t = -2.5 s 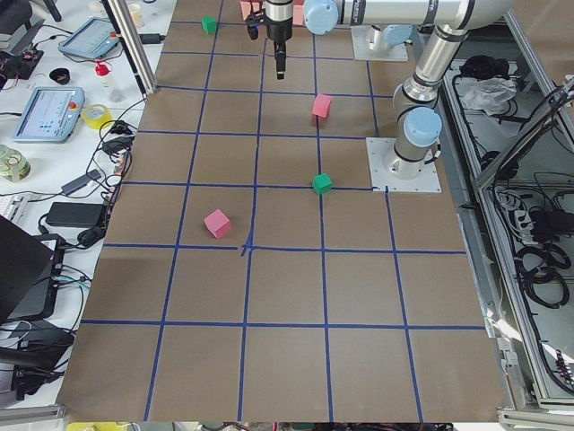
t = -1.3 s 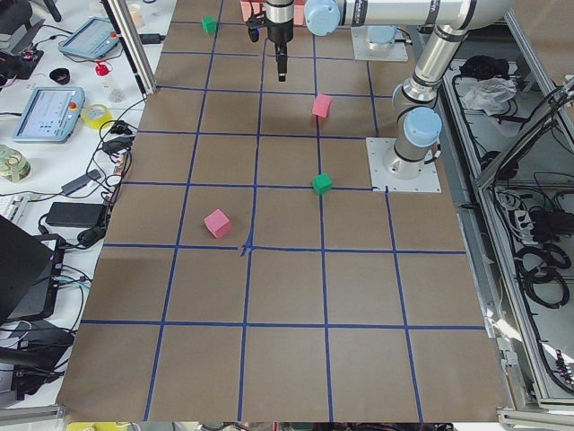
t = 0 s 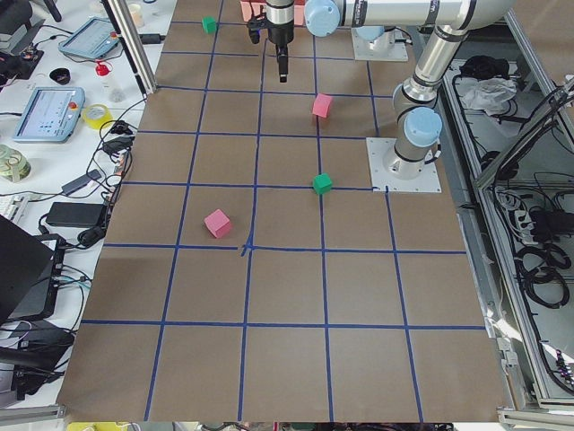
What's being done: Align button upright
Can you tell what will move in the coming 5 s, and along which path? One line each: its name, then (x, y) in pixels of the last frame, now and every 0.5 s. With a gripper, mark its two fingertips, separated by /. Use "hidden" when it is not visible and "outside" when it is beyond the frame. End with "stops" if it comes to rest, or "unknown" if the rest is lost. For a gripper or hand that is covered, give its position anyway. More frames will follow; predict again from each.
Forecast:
robot's right gripper: (265, 1)/outside (266, 4)/outside (268, 6)/outside (273, 8)/outside (275, 7)/outside (276, 8)/outside (275, 8)/outside (273, 9)/outside (275, 11)/(276, 1) (276, 13)/(277, 5) (277, 11)/(277, 7)

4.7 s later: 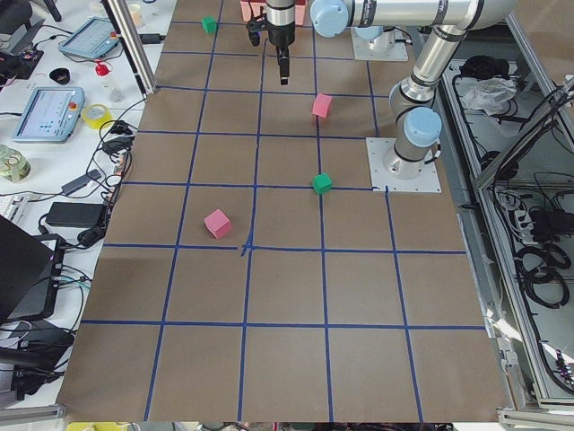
yellow-capped push button: hidden hidden hidden hidden hidden (256, 67) (257, 78) (258, 92) stops
robot's left gripper: (285, 85)/(282, 67) (285, 85)/(283, 68) (285, 86)/(282, 69) (284, 86)/(282, 69) (286, 87)/(284, 69) (287, 86)/(285, 68) (288, 86)/(285, 69) (294, 88)/(291, 70) (311, 91)/(308, 72) (320, 95)/(317, 77) (317, 103)/(316, 85)
robot's right gripper: (277, 12)/(277, 7) (276, 8)/(276, 4) outside outside (253, 20)/(253, 15) (255, 59)/(254, 55) (259, 88)/(257, 83) (260, 95)/(257, 90) (262, 97)/(259, 91) (263, 94)/(257, 82) (258, 56)/(253, 43)

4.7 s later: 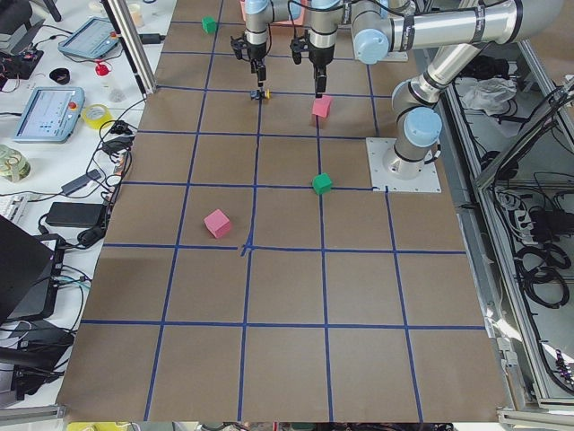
robot's left gripper: (318, 99)/(316, 81) (316, 103)/(316, 86) (307, 98)/(308, 81) (298, 95)/(300, 78) (290, 99)/(292, 82) (280, 103)/(282, 86) (273, 104)/(274, 87) (268, 104)/(270, 87) (265, 103)/(267, 88) (269, 100)/(270, 93) (272, 96)/(272, 89)
robot's right gripper: (261, 83)/(255, 70) (260, 29)/(257, 16) outside outside outside outside outside outside stops

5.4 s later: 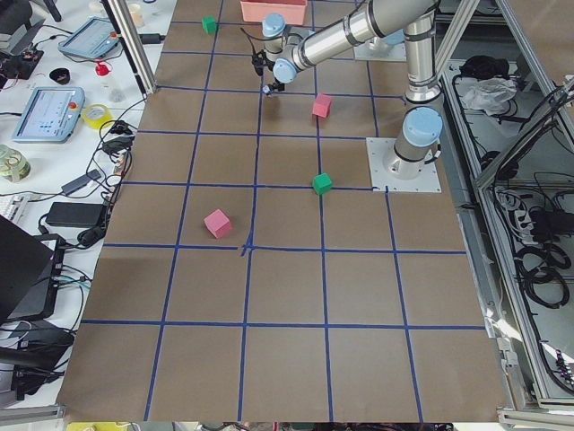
robot's left gripper: (281, 90)/(279, 83) (287, 81)/(282, 75) (288, 75)/(280, 70) (288, 74)/(280, 70) (287, 75)/(278, 72) (286, 77)/(278, 74) (287, 78)/(277, 75) (286, 77)/(270, 72) (262, 70)/(243, 61) (248, 84)/(234, 65) (257, 94)/(250, 76)

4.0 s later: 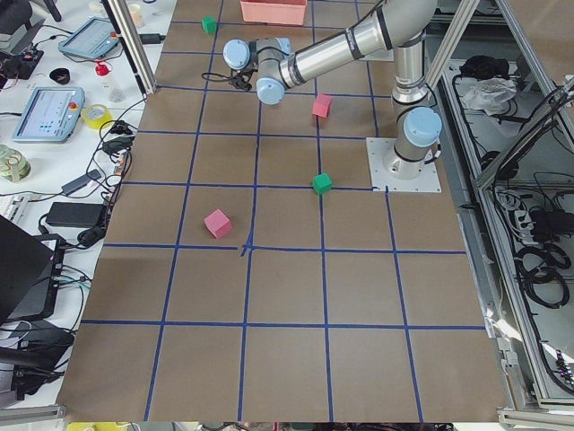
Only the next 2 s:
robot's left gripper: (261, 70)/(241, 60) (248, 87)/(235, 67) (258, 94)/(252, 75) (268, 86)/(263, 69) (276, 77)/(273, 57)

